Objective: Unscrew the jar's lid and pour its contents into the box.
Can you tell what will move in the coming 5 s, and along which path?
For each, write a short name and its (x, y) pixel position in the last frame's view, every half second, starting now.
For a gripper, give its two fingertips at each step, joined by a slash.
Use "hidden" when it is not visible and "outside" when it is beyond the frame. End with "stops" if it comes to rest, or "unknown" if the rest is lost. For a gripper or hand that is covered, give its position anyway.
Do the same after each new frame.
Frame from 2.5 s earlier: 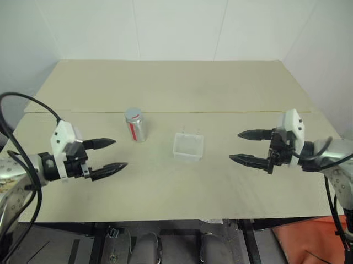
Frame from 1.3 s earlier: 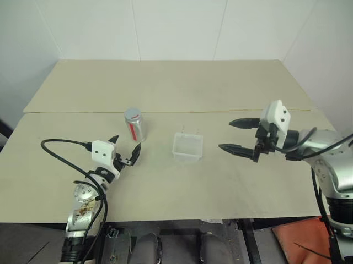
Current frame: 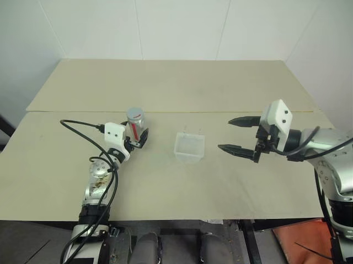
silver jar with red stripe: (137, 126) (139, 125) (146, 124) (167, 122) (175, 127) (176, 127) (177, 130) (181, 139) (180, 143) (167, 138) (166, 126)
gray screw lid: (135, 114) (137, 114) (144, 112) (166, 107) (174, 111) (176, 110) (177, 114) (183, 123) (180, 129) (167, 123) (166, 111)
left gripper: (129, 120)/(148, 128) (132, 119)/(149, 125) (140, 117)/(156, 124) (166, 114)/(177, 127) (175, 119)/(184, 133) (177, 119)/(186, 132) (178, 121)/(187, 137) (183, 129)/(191, 148) (181, 133)/(187, 153) (169, 128)/(176, 145) (165, 118)/(177, 131)
right gripper: (228, 122)/(217, 146) (227, 123)/(217, 146) (223, 119)/(211, 141) (201, 99)/(187, 120) (183, 95)/(165, 112) (178, 98)/(162, 114) (173, 105)/(164, 120) (173, 115)/(173, 133) (162, 124)/(165, 148) (178, 117)/(174, 139) (184, 102)/(172, 122)

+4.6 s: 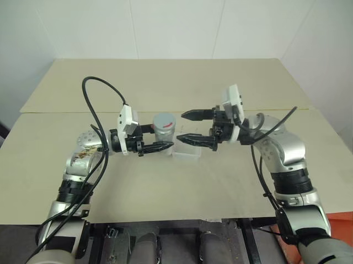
silver jar with red stripe: (165, 136) (166, 125) (165, 120) (166, 121) (166, 121) (167, 122) (167, 122) (167, 122) (169, 128) (175, 144) (171, 139)
gray screw lid: (164, 122) (165, 110) (164, 106) (166, 106) (166, 106) (167, 107) (167, 107) (166, 107) (169, 113) (175, 127) (170, 123)
left gripper: (166, 128)/(174, 144) (164, 117)/(176, 129) (162, 113)/(175, 124) (165, 114)/(177, 125) (165, 115)/(178, 126) (165, 115)/(178, 126) (165, 115)/(178, 126) (165, 115)/(178, 126) (169, 120)/(181, 134) (178, 134)/(186, 152) (172, 130)/(180, 147)
right gripper: (181, 116)/(176, 137) (183, 100)/(169, 119) (178, 93)/(159, 109) (172, 94)/(154, 107) (167, 95)/(154, 104) (168, 96)/(155, 104) (168, 97)/(153, 108) (167, 97)/(152, 108) (166, 103)/(155, 117) (165, 117)/(162, 137) (168, 113)/(165, 144)

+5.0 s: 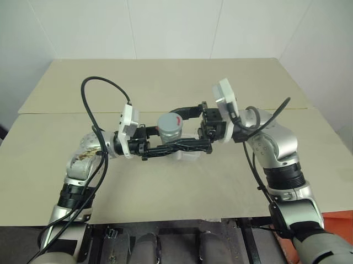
silver jar with red stripe: (171, 139) (160, 128) (162, 115) (163, 116) (163, 116) (164, 117) (165, 117) (171, 130) (176, 143) (176, 147) (165, 129)
gray screw lid: (170, 123) (158, 113) (161, 100) (162, 100) (163, 101) (164, 101) (164, 102) (170, 114) (176, 125) (177, 130) (164, 112)
left gripper: (172, 130)/(180, 147) (160, 120)/(172, 134) (159, 107)/(172, 119) (162, 108)/(174, 120) (163, 109)/(175, 121) (164, 110)/(177, 121) (164, 110)/(177, 121) (171, 122)/(182, 137) (177, 133)/(186, 152) (177, 137)/(185, 157) (164, 120)/(176, 135)
right gripper: (168, 113)/(165, 144) (181, 103)/(171, 125) (177, 90)/(158, 107) (172, 91)/(152, 107) (169, 91)/(149, 104) (167, 88)/(148, 102) (164, 90)/(149, 101) (163, 102)/(156, 118) (163, 113)/(163, 134) (167, 119)/(170, 142) (176, 106)/(171, 129)

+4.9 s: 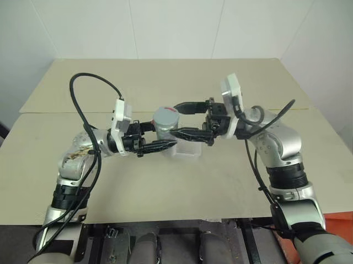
silver jar with red stripe: (167, 134) (158, 111) (158, 104) (161, 106) (162, 105) (163, 105) (163, 105) (160, 105) (156, 106) (160, 107) (162, 107)
gray screw lid: (166, 117) (156, 95) (157, 88) (161, 90) (162, 89) (163, 89) (163, 89) (159, 89) (155, 89) (160, 90) (162, 90)
left gripper: (167, 125)/(178, 142) (155, 104)/(170, 114) (153, 97)/(168, 106) (157, 98)/(171, 108) (158, 98)/(172, 107) (159, 97)/(173, 107) (159, 97)/(172, 108) (156, 97)/(170, 107) (153, 98)/(168, 106) (157, 99)/(172, 110) (160, 99)/(173, 111)
right gripper: (173, 107)/(169, 131) (184, 99)/(171, 117) (178, 81)/(158, 95) (170, 80)/(149, 93) (168, 81)/(149, 91) (168, 82)/(149, 90) (174, 80)/(152, 92) (180, 82)/(158, 97) (185, 81)/(163, 95) (170, 75)/(148, 90) (167, 80)/(146, 93)

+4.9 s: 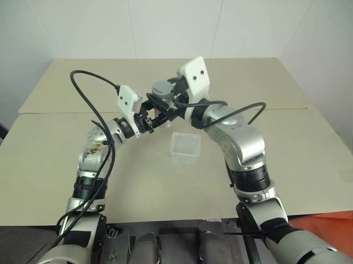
silver jar with red stripe: (162, 107) (163, 109) (162, 111) (163, 111) (163, 115) (164, 129) (162, 125) (161, 121) (160, 121) (155, 123) (162, 91)
gray screw lid: (162, 89) (163, 92) (163, 94) (163, 94) (162, 98) (179, 83) (219, 110) (231, 130) (232, 141) (232, 143) (234, 143)
left gripper: (159, 99)/(173, 111) (160, 101)/(174, 113) (161, 103)/(175, 114) (161, 103)/(175, 114) (161, 107)/(174, 118) (163, 122)/(174, 134) (162, 118)/(172, 132) (161, 115)/(172, 128) (160, 115)/(171, 129) (156, 116)/(165, 131) (162, 78)/(172, 102)
right gripper: (167, 80)/(146, 94) (166, 79)/(146, 92) (166, 80)/(146, 92) (162, 81)/(146, 92) (160, 85)/(145, 96) (177, 69)/(162, 80) (221, 99)/(206, 105) (238, 119)/(219, 123) (241, 126)/(219, 131) (235, 134)/(222, 150) (224, 142)/(217, 163)

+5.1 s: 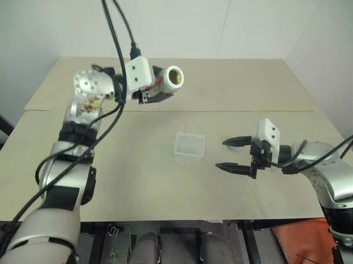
silver jar with red stripe: (164, 83) (178, 104) (190, 115) (188, 110) (172, 98) (159, 110) (153, 124) (150, 125) stops
left gripper: (164, 69)/(174, 95) (178, 89)/(188, 96) (191, 108)/(201, 115) (191, 104)/(200, 107) (172, 92)/(183, 102) (155, 104)/(169, 114) (147, 118)/(163, 124) (141, 122)/(158, 129) (135, 129)/(151, 142) (129, 137)/(143, 155) (133, 124)/(141, 148)
right gripper: (222, 143)/(215, 164) (221, 144)/(215, 166) (219, 142)/(212, 164) (218, 139)/(210, 162) (218, 134)/(210, 156) (218, 131)/(209, 152) (216, 131)/(207, 152) (216, 132)/(208, 153) (219, 135)/(211, 156) (222, 138)/(214, 159) (229, 139)/(222, 160)

